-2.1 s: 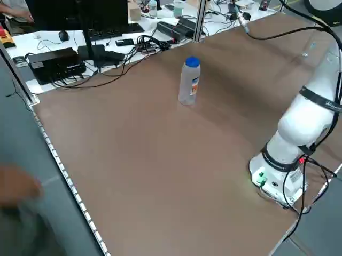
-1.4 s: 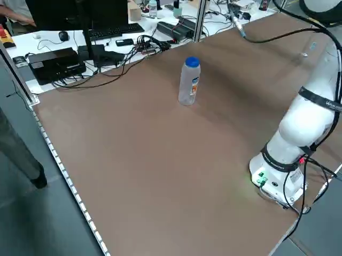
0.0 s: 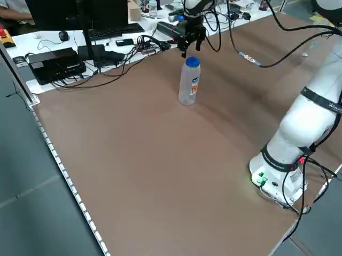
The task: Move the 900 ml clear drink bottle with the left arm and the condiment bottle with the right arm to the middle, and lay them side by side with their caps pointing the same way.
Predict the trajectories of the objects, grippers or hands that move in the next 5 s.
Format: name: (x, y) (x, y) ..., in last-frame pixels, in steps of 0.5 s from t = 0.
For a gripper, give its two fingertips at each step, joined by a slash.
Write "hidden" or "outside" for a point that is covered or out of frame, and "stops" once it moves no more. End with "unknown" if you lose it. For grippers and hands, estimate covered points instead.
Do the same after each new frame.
clear drink bottle with blue cap: (189, 81) (189, 81) (189, 81) (189, 81) (189, 81) (188, 79) (192, 75) (204, 66) (215, 58) (219, 59) (222, 60)
clear condiment bottle with white cap: (314, 39) (314, 39) (314, 39) (314, 39) (314, 39) (314, 38) (312, 36) (307, 32) (302, 27) (287, 33) (272, 38)
left gripper: (184, 57)/(198, 50) (183, 62)/(198, 55) (184, 64)/(198, 58) (184, 65)/(198, 59) (185, 65)/(197, 59) (185, 62)/(196, 56) (190, 57)/(198, 51) (204, 49)/(207, 44) (219, 42)/(215, 36) (223, 43)/(217, 38) (227, 44)/(219, 39)
right gripper: outside outside outside outside outside outside (328, 20)/(319, 18) (322, 16)/(313, 14) (316, 12)/(308, 9) (300, 17)/(292, 15) (283, 23)/(276, 21)

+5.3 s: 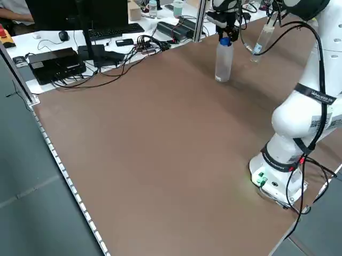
clear condiment bottle with white cap: (262, 42) (261, 47) (259, 52) (259, 52) (258, 50) stops
left gripper: (229, 45)/(221, 40) (231, 46)/(221, 40) (233, 46)/(221, 39) (227, 42)/(221, 35) (219, 37)/(222, 30) (217, 33)/(226, 27) (221, 30)/(235, 28) (223, 34)/(238, 33) (224, 40)/(238, 38) (227, 43)/(239, 41) (228, 45)/(239, 42)
right gripper: (274, 26)/(267, 24) (272, 31)/(265, 29) (271, 36)/(264, 34) (270, 36)/(263, 34) (269, 35)/(262, 34) (270, 34)/(261, 32) (273, 34)/(259, 30) (274, 30)/(260, 26) (274, 26)/(264, 22) (270, 26)/(272, 19) (271, 26)/(272, 18)

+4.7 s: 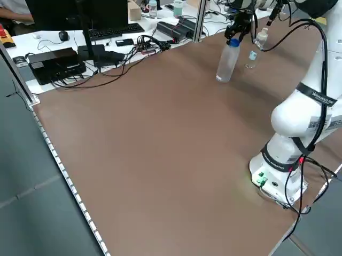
left gripper: (228, 44)/(239, 42) (229, 45)/(239, 42) (230, 43)/(236, 39) (231, 41)/(232, 35) (232, 41)/(229, 34) (232, 43)/(227, 36) (231, 45)/(225, 37) (230, 44)/(224, 37) (229, 44)/(223, 37) (228, 42)/(222, 34) (226, 38)/(222, 29)
right gripper: (268, 26)/(276, 18) (272, 27)/(270, 18) (274, 26)/(267, 18) (276, 25)/(264, 17) (276, 26)/(262, 19) (272, 31)/(259, 25) (270, 35)/(257, 30) (270, 34)/(260, 31) (269, 34)/(262, 32) (269, 33)/(264, 31) (269, 31)/(268, 27)

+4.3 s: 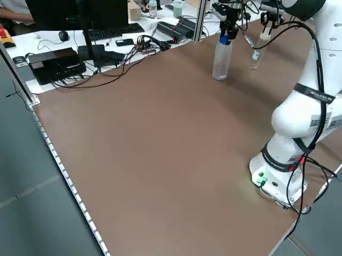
clear condiment bottle with white cap: (260, 48) (261, 46) (261, 43) (261, 44) (259, 50) (256, 51) (253, 50) (251, 49) stops
left gripper: (228, 44)/(222, 36) (227, 40)/(222, 31) (226, 36)/(222, 26) (216, 27)/(218, 19) (195, 13)/(207, 8) outside outside outside outside outside outside
right gripper: (269, 34)/(263, 33) (269, 32)/(266, 29) (269, 30)/(269, 25) (268, 31)/(271, 24) (266, 36)/(269, 29) (263, 37)/(266, 31) (260, 37)/(263, 31) (257, 36)/(260, 29) (257, 35)/(261, 28) (264, 19)/(267, 12) outside

